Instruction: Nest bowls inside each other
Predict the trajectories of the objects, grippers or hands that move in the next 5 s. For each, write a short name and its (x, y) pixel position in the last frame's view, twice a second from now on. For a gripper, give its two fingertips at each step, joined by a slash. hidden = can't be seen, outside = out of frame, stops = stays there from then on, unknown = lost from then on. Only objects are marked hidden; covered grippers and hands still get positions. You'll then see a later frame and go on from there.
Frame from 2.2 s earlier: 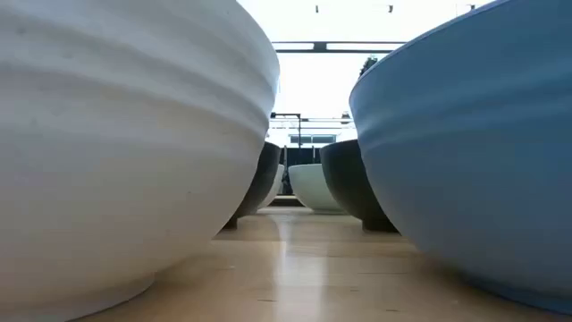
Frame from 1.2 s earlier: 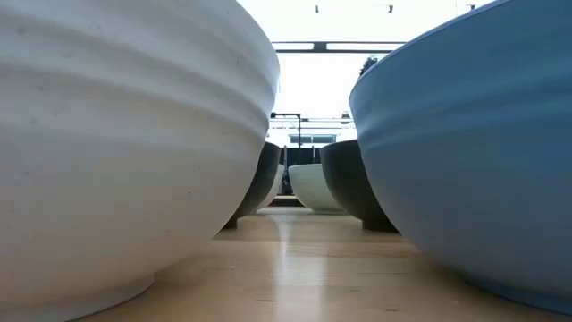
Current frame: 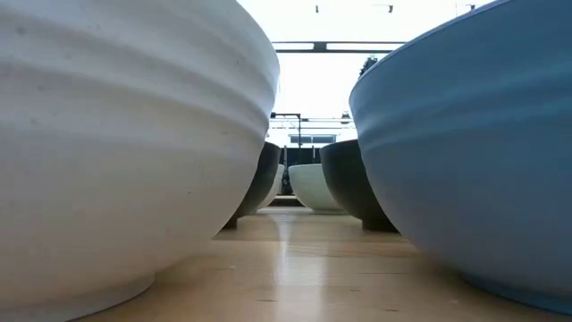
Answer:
black robot gripper: outside outside outside outside outside (431, 67)/(442, 70) (386, 113)/(399, 115) (373, 139)/(388, 140) (364, 151)/(381, 152) (359, 154)/(377, 155) (355, 157)/(374, 159)

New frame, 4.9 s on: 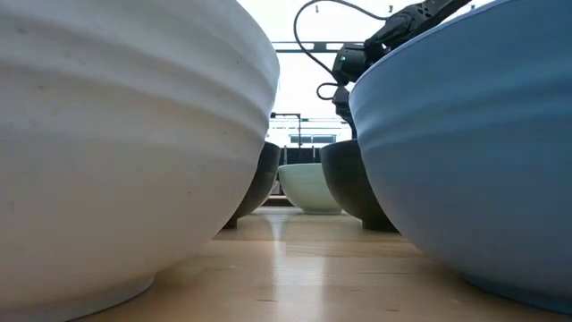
pale green bowl: (321, 187) (322, 187) (324, 187) (330, 187) (331, 183) (318, 157) (301, 111) (287, 101) (274, 112) (262, 128) (266, 154)
black robot gripper: (355, 156)/(374, 157) (354, 165)/(373, 167) (352, 174)/(372, 177) (356, 181)/(368, 182) (358, 177)/(364, 178) (345, 151)/(350, 153) (326, 111)/(331, 113) (309, 104)/(315, 106) (290, 116)/(295, 117) (279, 131)/(284, 133) (283, 156)/(288, 157)

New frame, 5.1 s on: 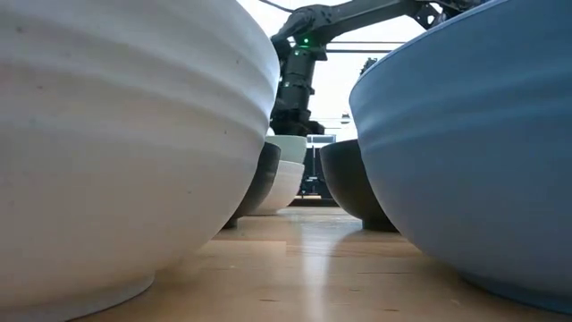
pale green bowl: (266, 159) (282, 165) (278, 165) (273, 165) (274, 166) (275, 167) (276, 170) (277, 173) stops
white ribbed bowl: (264, 186) (281, 187) stops
black robot gripper: (283, 161)/(289, 162) (303, 168)/(308, 169) (297, 170)/(302, 171) (288, 171)/(293, 172) (288, 172)/(295, 173) (289, 171)/(296, 172) (291, 166)/(298, 167) (292, 160)/(300, 162) (298, 154)/(305, 156) (309, 149)/(314, 149) (343, 129)/(351, 129)

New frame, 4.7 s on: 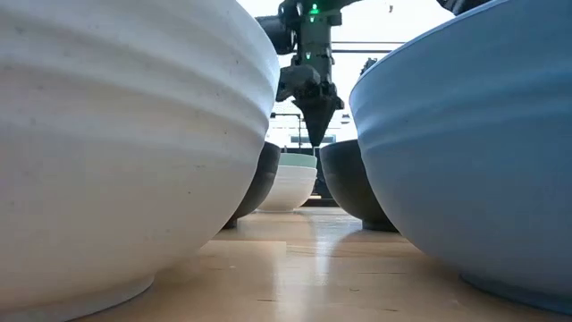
dark gray bowl: (386, 182) (386, 182) (386, 182) (386, 182) (386, 182) (388, 182) (390, 182) (387, 183) (373, 173) (341, 117) (326, 86)
black robot gripper: (314, 147)/(318, 146) (363, 117)/(372, 117) (412, 88)/(426, 89) (426, 101)/(445, 103) (419, 138)/(440, 139) (421, 151)/(439, 153) (422, 164)/(438, 166) (422, 172)/(433, 174) (410, 163)/(417, 165) (373, 115)/(380, 117) (352, 88)/(359, 89)

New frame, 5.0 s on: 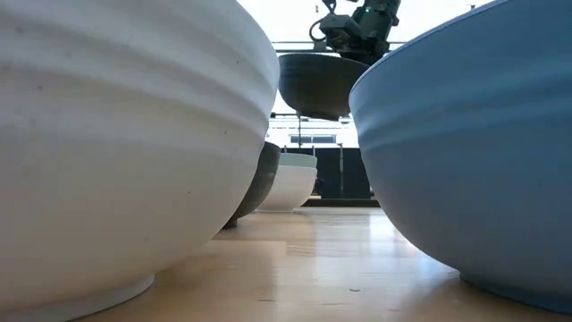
pale green bowl: (278, 175) (278, 175) (278, 175) (278, 175) (278, 175) (289, 175) (296, 174) stops
white ribbed bowl: (278, 188) (278, 188) (278, 188) (278, 188) (278, 188) (289, 187) (296, 187) stops
dark gray bowl: (326, 86) (322, 102) (308, 108) (294, 115) (281, 128) (291, 145) (298, 156) (297, 158) (295, 157) (295, 157) (296, 161)
black robot gripper: (352, 88)/(359, 89) (343, 103)/(349, 105) (326, 109)/(332, 111) (309, 115)/(315, 117) (296, 126)/(301, 128) (307, 142)/(312, 144) (314, 154)/(319, 155) (313, 158)/(318, 158) (311, 159)/(317, 160) (309, 159)/(318, 160) (307, 153)/(317, 155)

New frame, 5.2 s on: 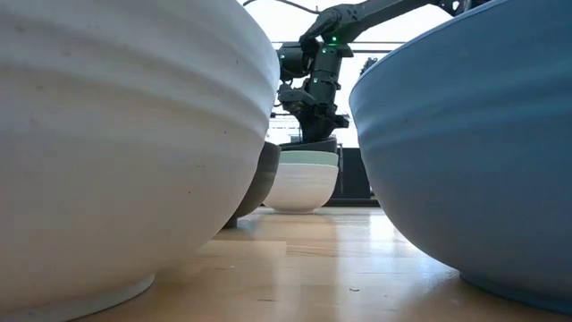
black robot gripper: (306, 149)/(316, 151) (307, 136)/(315, 140) (308, 123)/(315, 128) (304, 124)/(308, 127) (302, 129)/(305, 131) (301, 138)/(305, 139) (296, 144)/(300, 145) (285, 145)/(289, 146) (274, 146)/(278, 148) (288, 137)/(293, 138) (309, 124)/(314, 126)

